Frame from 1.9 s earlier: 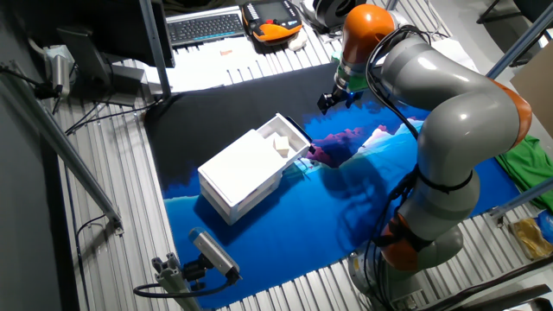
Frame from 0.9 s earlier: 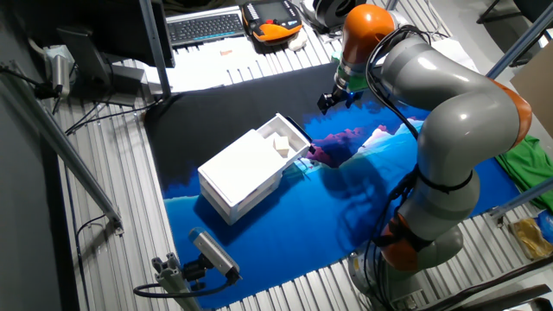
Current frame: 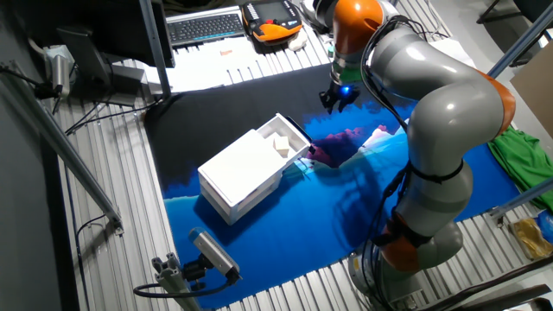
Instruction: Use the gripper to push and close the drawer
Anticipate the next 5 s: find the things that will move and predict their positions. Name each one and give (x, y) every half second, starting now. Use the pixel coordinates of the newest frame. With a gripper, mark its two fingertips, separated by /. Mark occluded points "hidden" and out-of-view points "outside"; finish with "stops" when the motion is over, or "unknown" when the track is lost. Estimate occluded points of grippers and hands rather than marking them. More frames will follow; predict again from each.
gripper: (329, 112)/(338, 110) (333, 111)/(333, 111) (333, 111)/(333, 111) (333, 111)/(333, 111) (330, 112)/(330, 112) (328, 113)/(328, 113) (326, 116)/(326, 116) (324, 118)/(324, 118) (321, 120)/(321, 120) (319, 122)/(319, 122) (317, 123)/(317, 123)

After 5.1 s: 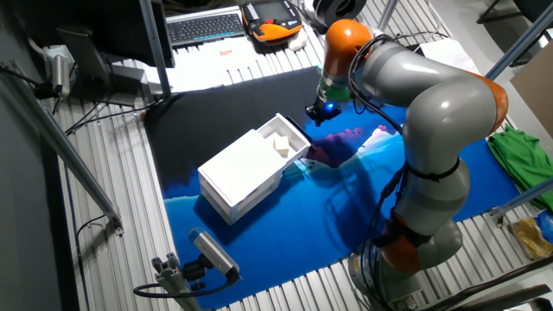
gripper: (317, 124)/(317, 124) (314, 126)/(314, 126) (313, 127)/(313, 127) (311, 128)/(311, 128) (310, 128)/(310, 128) (308, 128)/(308, 128) (305, 126)/(305, 126) stops

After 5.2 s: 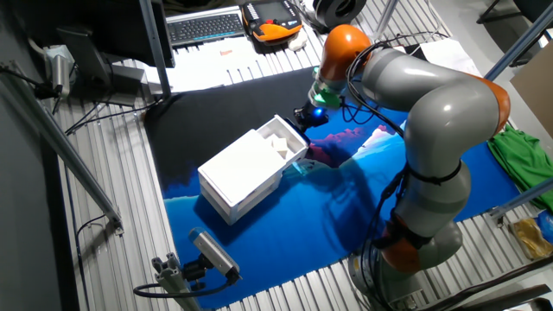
white plastic drawer: (268, 155) (266, 157) (265, 158) (264, 159) (261, 161) (259, 162) stops
gripper: (302, 129)/(302, 129) (301, 133)/(301, 133) (300, 134)/(300, 134) (300, 135)/(300, 135) (299, 139)/(299, 139) (298, 141)/(298, 141) stops

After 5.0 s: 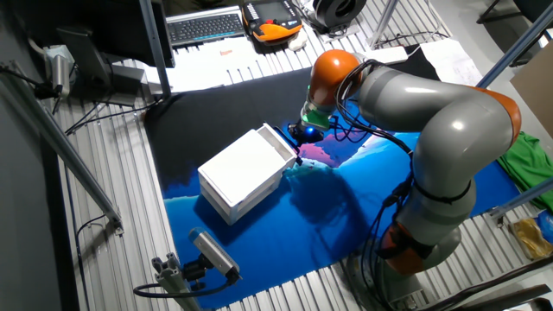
gripper: (298, 144)/(298, 144) (298, 143)/(298, 143) (299, 142)/(299, 142) (299, 142)/(299, 142) (299, 142)/(299, 142) (298, 142)/(298, 142) (299, 139)/(299, 139) (304, 133)/(304, 133) (305, 131)/(305, 131) (310, 121)/(310, 121) (309, 122)/(309, 122)

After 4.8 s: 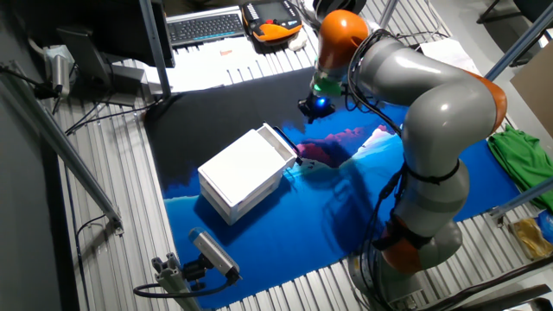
gripper: (310, 121)/(310, 121) (309, 122)/(309, 122) (309, 122)/(309, 122) (309, 122)/(309, 122) (309, 122)/(309, 122) (308, 122)/(308, 122) (308, 122)/(308, 122) (302, 117)/(302, 117) (298, 117)/(298, 117) (292, 116)/(292, 116) (296, 119)/(296, 119)

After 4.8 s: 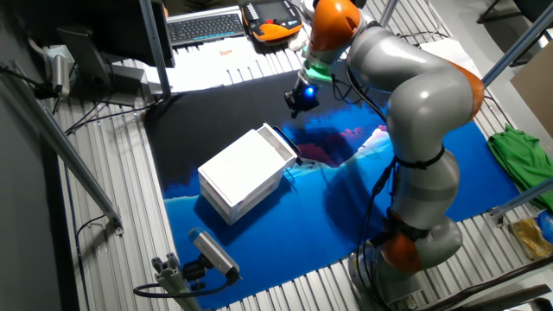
white plastic drawer: (257, 164) (257, 164) (257, 164) (257, 164) (256, 164) (253, 166) (250, 168) (248, 170) stops
gripper: (293, 115)/(293, 115) (295, 123)/(295, 123) (292, 129)/(292, 129) (288, 133)/(288, 133) (287, 133)/(287, 133) (284, 135)/(284, 135) (280, 136)/(280, 136) (277, 137)/(277, 137) stops

